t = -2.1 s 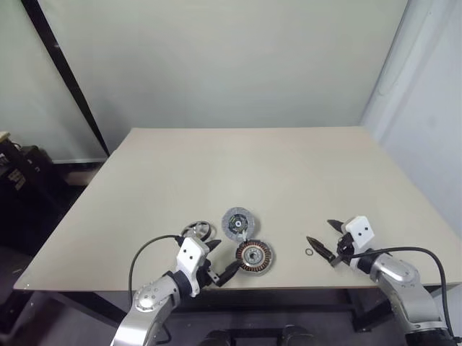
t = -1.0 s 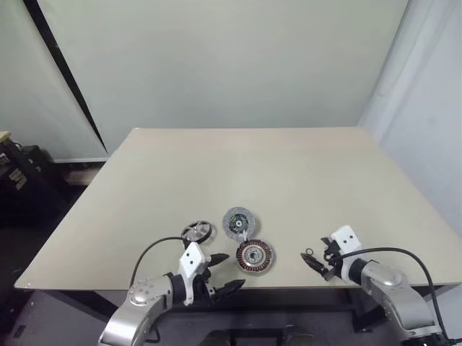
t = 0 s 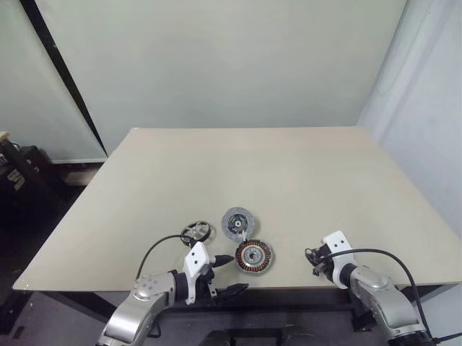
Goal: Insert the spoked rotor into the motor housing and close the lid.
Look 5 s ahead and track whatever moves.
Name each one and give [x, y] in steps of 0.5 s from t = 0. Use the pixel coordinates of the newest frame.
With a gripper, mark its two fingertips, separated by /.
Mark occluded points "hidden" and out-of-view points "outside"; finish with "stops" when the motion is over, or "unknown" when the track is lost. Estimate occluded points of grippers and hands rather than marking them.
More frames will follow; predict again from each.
small metal washer ring: [308, 252] [297, 235] [276, 241] [263, 248] [252, 254] stops
left gripper: [235, 258]/[248, 285] [229, 254]/[243, 280] [221, 252]/[236, 276] [219, 252]/[234, 276] [218, 252]/[233, 276] [219, 252]/[233, 278] [220, 253]/[235, 279] stops
right gripper: [305, 254]/[310, 249] [294, 238]/[300, 233] [274, 245]/[279, 239] [260, 251]/[266, 246] [250, 257]/[255, 252] [251, 258]/[256, 253] [251, 259]/[257, 252] [248, 262]/[260, 248] [250, 258]/[259, 248] [255, 258]/[257, 253] [254, 257]/[257, 252]

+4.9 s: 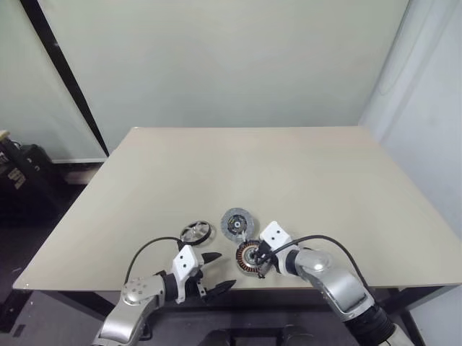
left gripper: [222, 254]/[236, 280] [222, 254]/[237, 280] [222, 254]/[237, 280] [223, 254]/[237, 280] [224, 254]/[238, 281] [224, 254]/[238, 281] [217, 252]/[233, 273] [193, 253]/[212, 254] [200, 238]/[206, 236] [196, 234]/[201, 227] [193, 235]/[197, 226]
right gripper: [253, 257]/[256, 252] [256, 259]/[259, 254] [257, 260]/[259, 254] [253, 261]/[261, 248] [255, 260]/[258, 254] [252, 261]/[256, 254] [248, 256]/[258, 246] [249, 251]/[262, 233] [248, 256]/[266, 233] [251, 253]/[270, 231] [256, 252]/[274, 231]

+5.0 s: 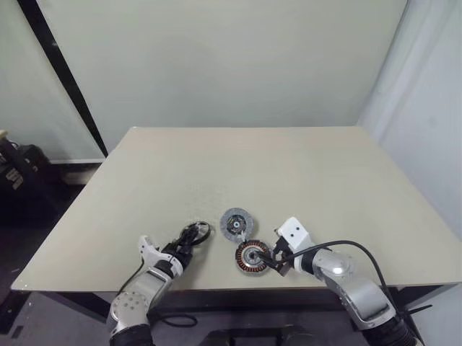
spoked metal rotor: [196, 233] [196, 235] [193, 233] [192, 226] [201, 220] [222, 223] [243, 226] [256, 237] [259, 244] [258, 246] [255, 247]
left gripper: [193, 235]/[197, 226] [189, 239]/[191, 236] [185, 238]/[187, 234] [184, 231]/[186, 227] [192, 225]/[194, 221] [213, 228]/[215, 224] [234, 231]/[235, 226] [246, 241]/[248, 236] [250, 246]/[253, 242] [250, 247]/[252, 244] [246, 248]/[248, 244]
right gripper: [256, 252]/[274, 231] [257, 251]/[276, 231] [266, 259]/[280, 237] [272, 262]/[286, 239] [274, 266]/[288, 242] [274, 268]/[289, 245] [275, 271]/[290, 247] [277, 272]/[293, 248] [277, 272]/[293, 249] stops

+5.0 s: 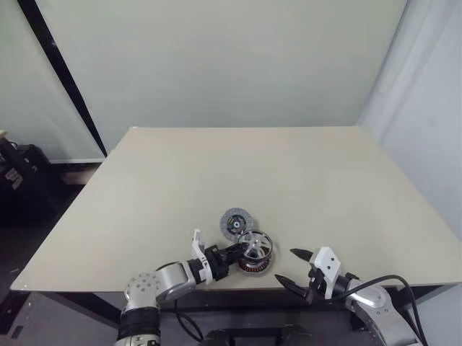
spoked metal rotor: [255, 247] [257, 249] [257, 252] [252, 252] [255, 254] [254, 257] stops
round gray motor lid: [238, 224] [238, 224] [238, 224] [238, 224] [246, 223] stops
left gripper: [246, 248]/[248, 244] [248, 251]/[250, 247] [249, 253]/[251, 249] [241, 252]/[251, 234] [241, 247]/[255, 228] [240, 241]/[250, 225] [231, 236]/[241, 224] [231, 238]/[238, 225] [230, 233]/[238, 220] [219, 223]/[227, 210] [205, 213]/[211, 203]
right gripper: [274, 275]/[289, 250] [275, 277]/[290, 252] [275, 278]/[291, 254] [275, 278]/[291, 254] [275, 279]/[291, 254] [276, 280]/[292, 255] [270, 269]/[287, 247] [262, 253]/[270, 246] [259, 259]/[267, 253] [262, 270]/[280, 254] [269, 275]/[289, 257]

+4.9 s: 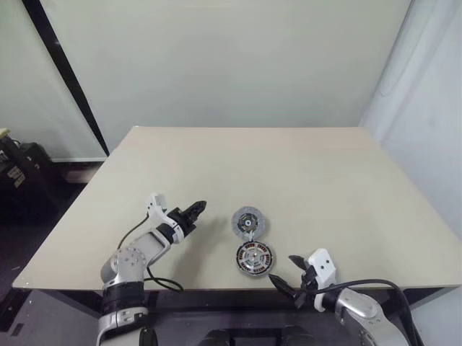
round gray motor lid: [247, 223] [247, 223] [250, 222] [258, 242] [260, 254] [259, 255] [259, 255] [258, 255] stops
left gripper: [200, 212]/[206, 202] [225, 218]/[229, 207] [240, 221]/[244, 208] [253, 241]/[258, 239] [245, 257]/[249, 254] [235, 231]/[240, 227] [230, 234]/[234, 230] [229, 233]/[234, 230] [228, 233]/[233, 230] [226, 236]/[231, 232] [224, 238]/[228, 234]
right gripper: [269, 275]/[289, 257] [271, 277]/[292, 259] [274, 279]/[295, 261] [274, 274]/[297, 255] [277, 267]/[298, 249] [268, 259]/[286, 239] [263, 262]/[278, 240] [273, 251]/[284, 239] [274, 251]/[278, 248] [271, 250]/[277, 244] [267, 252]/[278, 238]

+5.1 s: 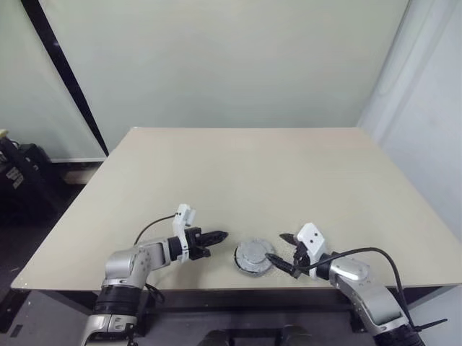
left gripper: [224, 238]/[228, 234] [220, 246]/[224, 241] [218, 253]/[222, 249] [219, 252]/[223, 248] [222, 250]/[226, 247] [224, 249]/[229, 245] [227, 249]/[232, 245] [229, 247]/[234, 243] [230, 244]/[235, 240] [232, 249]/[237, 246] [234, 254]/[239, 251]
right gripper: [265, 254]/[279, 235] [254, 263]/[265, 237] [249, 267]/[258, 241] [247, 265]/[256, 240] [247, 261]/[256, 241] [245, 261]/[256, 241] [244, 260]/[256, 241] [243, 260]/[257, 244] [241, 260]/[256, 246] [241, 262]/[257, 248] [242, 264]/[257, 251]

